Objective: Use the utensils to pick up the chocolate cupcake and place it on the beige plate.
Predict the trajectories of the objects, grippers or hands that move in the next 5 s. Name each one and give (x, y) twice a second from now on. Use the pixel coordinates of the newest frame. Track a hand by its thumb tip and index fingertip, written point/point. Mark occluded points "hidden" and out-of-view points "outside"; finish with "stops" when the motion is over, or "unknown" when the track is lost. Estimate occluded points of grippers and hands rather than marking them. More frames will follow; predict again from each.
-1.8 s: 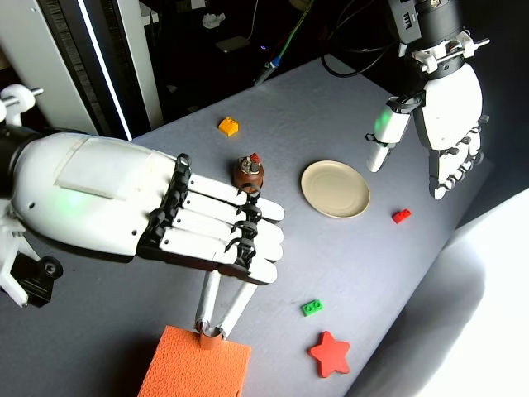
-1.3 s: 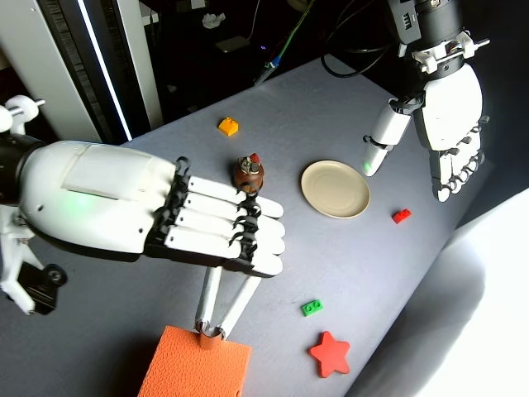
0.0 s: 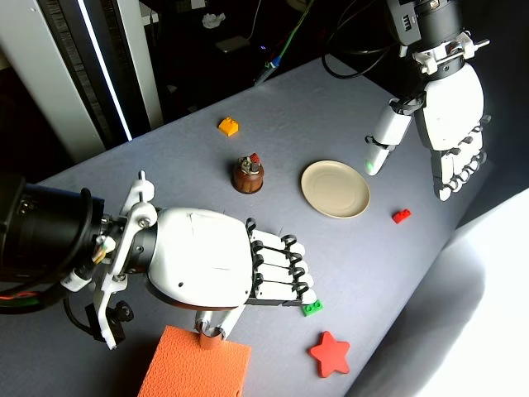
left robot hand: (225, 246)/(303, 250) (229, 249)/(311, 254) (217, 257)/(295, 261) (217, 260)/(295, 265) (214, 263)/(284, 269) (212, 266)/(274, 272) (214, 268)/(272, 273) (215, 268)/(270, 273) (217, 268)/(268, 274) stops

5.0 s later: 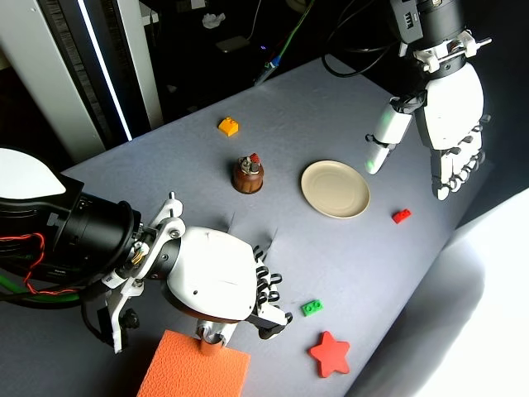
white-handled metal tongs: (234, 280) (234, 280) (235, 280) (234, 281) (228, 280) (229, 272) (236, 260) (241, 233) (240, 208) (239, 181) (237, 178)
left robot hand: (218, 268)/(264, 274) (219, 267)/(263, 273) (220, 267)/(262, 273) (221, 268)/(261, 273) (217, 267)/(254, 272) (218, 259)/(254, 262) (223, 246)/(260, 250) (227, 218)/(265, 221) (225, 195)/(264, 198) (222, 173)/(261, 171) (216, 179)/(257, 168)

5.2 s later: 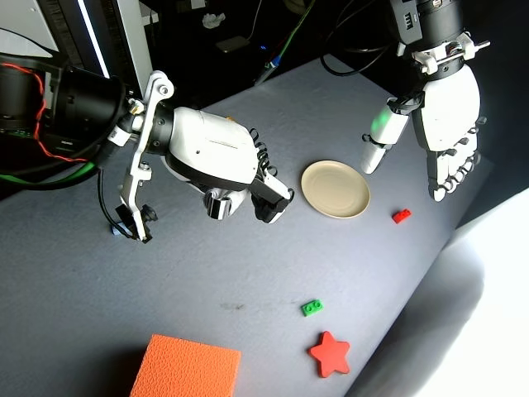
white-handled metal tongs: (236, 179) (233, 179) (232, 186) (235, 187) (235, 190) (235, 192) (234, 194) (235, 193) (237, 191) (239, 186) (241, 182)
left robot hand: (213, 185)/(255, 170) (210, 189)/(252, 172) (208, 195)/(251, 178) (210, 198)/(253, 179) (209, 200)/(253, 180) (208, 202)/(252, 182) (208, 204)/(251, 183) (208, 205)/(251, 183) (210, 204)/(253, 182) (215, 196)/(256, 180) (219, 188)/(259, 178)

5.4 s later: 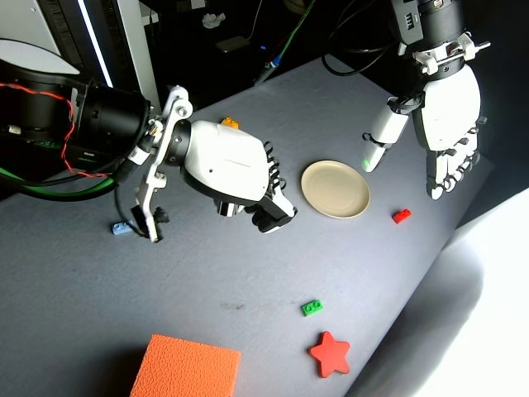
white-handled metal tongs: (242, 178) (281, 180) (318, 183) (344, 188) (342, 188) (341, 187) (338, 189) (331, 196) (331, 200) (333, 201) (336, 200)
left robot hand: (223, 181)/(262, 176) (262, 184)/(301, 178) (298, 190)/(338, 181) (323, 200)/(365, 187) (320, 199)/(362, 189) (319, 198)/(360, 189) (317, 199)/(358, 190) (310, 204)/(350, 198) (311, 205)/(351, 201) (313, 206)/(354, 202) (316, 204)/(359, 200)

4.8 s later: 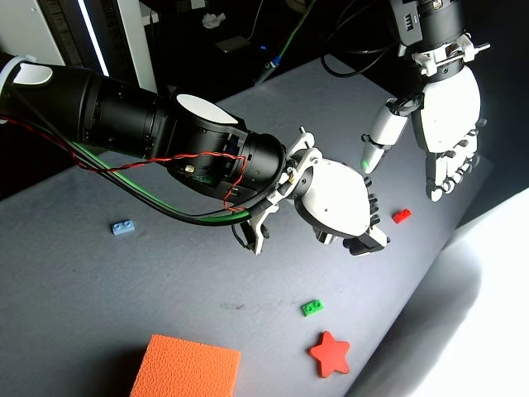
white-handled metal tongs: (335, 202) (337, 200) (337, 199) (337, 199) (337, 199) (337, 199) (330, 195) (319, 189) (279, 195) (233, 206) (216, 213)
left robot hand: (314, 206)/(355, 202) (316, 204)/(360, 200) (316, 203)/(361, 199) (316, 203)/(362, 199) (316, 203)/(362, 199) (316, 203)/(363, 199) (310, 197)/(356, 194) (300, 186)/(345, 185) (262, 188)/(305, 194) (218, 197)/(257, 208) (205, 200)/(237, 209)

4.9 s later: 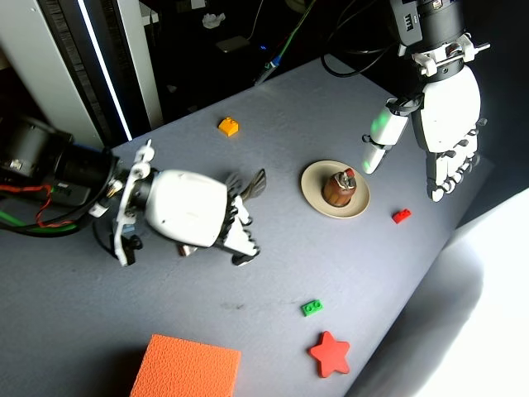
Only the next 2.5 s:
white-handled metal tongs: (218, 211) (210, 221) (214, 227) (222, 233) stops
left robot hand: (207, 198)/(240, 208) (197, 206)/(235, 219) (190, 203)/(254, 240) (186, 184)/(248, 231) (187, 179)/(222, 212) (184, 179)/(205, 200)
right robot hand: (368, 172)/(436, 200) (368, 171)/(436, 200) (368, 172)/(437, 200) (370, 171)/(431, 194) (381, 161)/(403, 165) (382, 155)/(401, 151)

